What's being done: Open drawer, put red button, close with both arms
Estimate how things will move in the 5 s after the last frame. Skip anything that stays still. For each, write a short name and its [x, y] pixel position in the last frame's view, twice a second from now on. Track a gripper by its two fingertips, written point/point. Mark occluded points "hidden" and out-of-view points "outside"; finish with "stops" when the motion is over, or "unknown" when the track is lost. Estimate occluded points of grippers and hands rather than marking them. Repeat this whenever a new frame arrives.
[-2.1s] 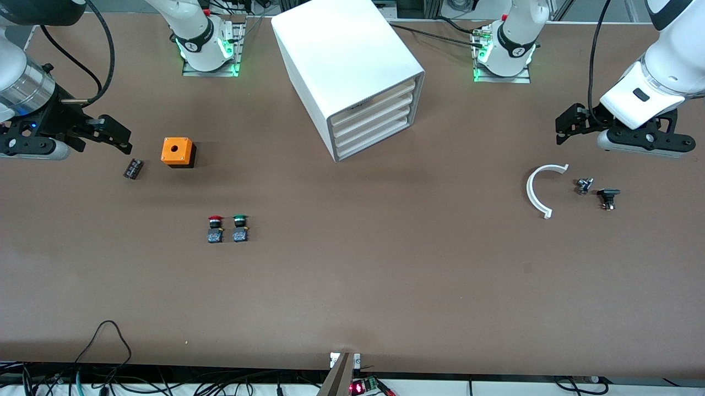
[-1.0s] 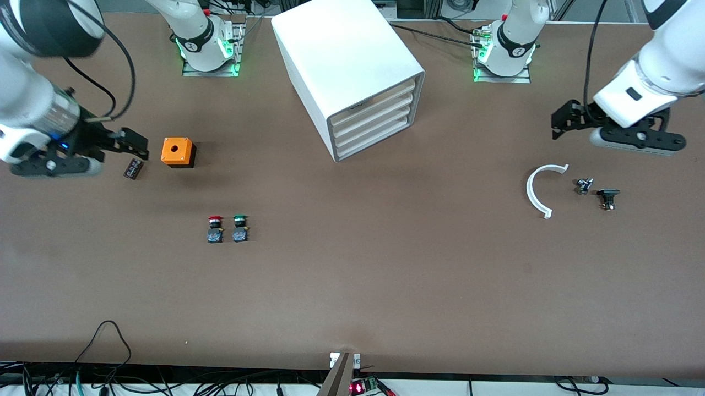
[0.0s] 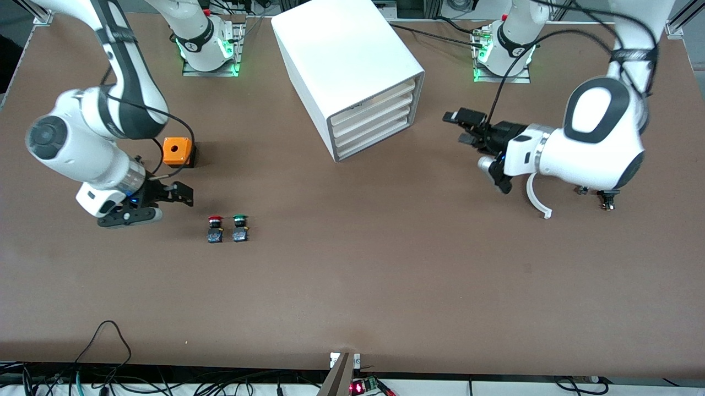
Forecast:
red push button: [215, 229] [215, 229] [215, 229] [214, 229] [212, 229] [213, 228] [225, 221] [257, 206] [303, 184] [349, 166] [377, 162]
white cabinet drawer: [356, 85] [356, 85] [356, 85] [357, 86] [358, 89] [364, 97] [380, 124] [388, 136] stops
robot's left gripper: [444, 117]/[457, 137] [416, 125]/[423, 144] [392, 119]/[395, 128] [388, 109]/[391, 117] [386, 105]/[387, 108] [392, 116]/[393, 119] [413, 146]/[413, 149] [421, 156]/[422, 163] [432, 151]/[437, 168] [469, 156]/[488, 174] [500, 175]/[532, 190]
robot's right gripper: [157, 209]/[190, 204] [185, 222]/[214, 217] [201, 229]/[228, 223] [203, 231]/[223, 226] [207, 232]/[219, 229] [204, 226]/[217, 226] [219, 216]/[231, 222] [253, 201]/[265, 210] [301, 177]/[313, 187] [346, 156]/[357, 167] [377, 160]/[386, 170]

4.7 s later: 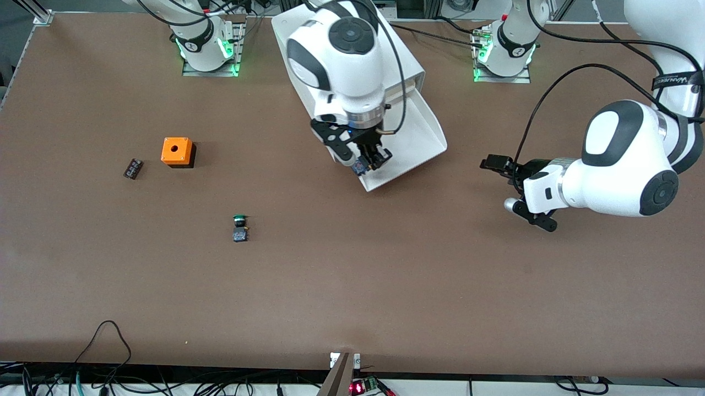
red push button: [368, 161] [383, 163] [384, 162] [385, 162] [386, 162] [386, 162] [386, 162] [379, 151] [372, 140] [366, 129] [360, 122]
white cabinet drawer: [388, 136] [388, 136] [388, 136] [388, 136] [388, 136] [388, 136] [388, 136] [381, 126] [375, 115] [368, 105] [362, 96]
robot's left gripper: [482, 164]/[507, 179] [510, 182]/[545, 196] [512, 198]/[546, 210] [510, 199]/[545, 210] [492, 215]/[526, 213] [444, 217]/[474, 208] [407, 195]/[436, 186] [393, 178]/[421, 171] [381, 159]/[409, 153] [377, 148]/[405, 143] [368, 138]/[396, 134]
robot's right gripper: [365, 157]/[374, 167] [381, 159]/[390, 169] [385, 156]/[393, 165] [384, 149]/[402, 171] [344, 170]/[367, 195] [263, 193]/[293, 214] [171, 207]/[204, 220] [108, 199]/[143, 205] [62, 157]/[101, 161] [49, 130]/[92, 133] [51, 129]/[93, 131]

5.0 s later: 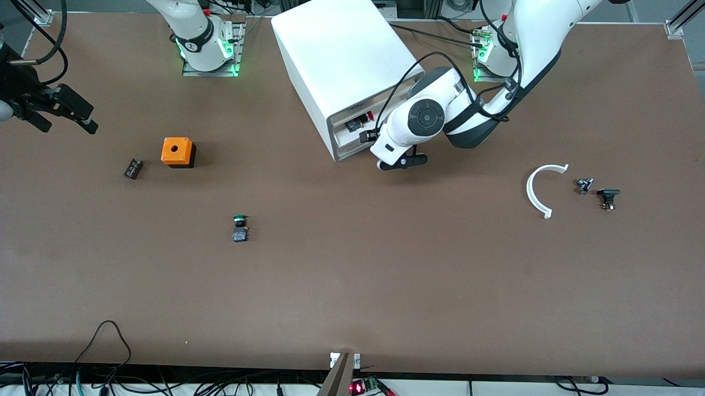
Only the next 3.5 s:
robot's left gripper: [367, 138]/[396, 133] [363, 132]/[392, 127] [361, 129]/[389, 124] [373, 147]/[402, 142] [424, 176]/[458, 176] [492, 191]/[532, 199] [548, 175]/[593, 182] [567, 148]/[613, 152]
robot's right gripper: [50, 129]/[93, 130] [51, 125]/[96, 123] [42, 135]/[88, 133] [38, 137]/[87, 136] [46, 145]/[92, 146] [55, 143]/[100, 145] [51, 142]/[97, 144] [48, 142]/[94, 144]

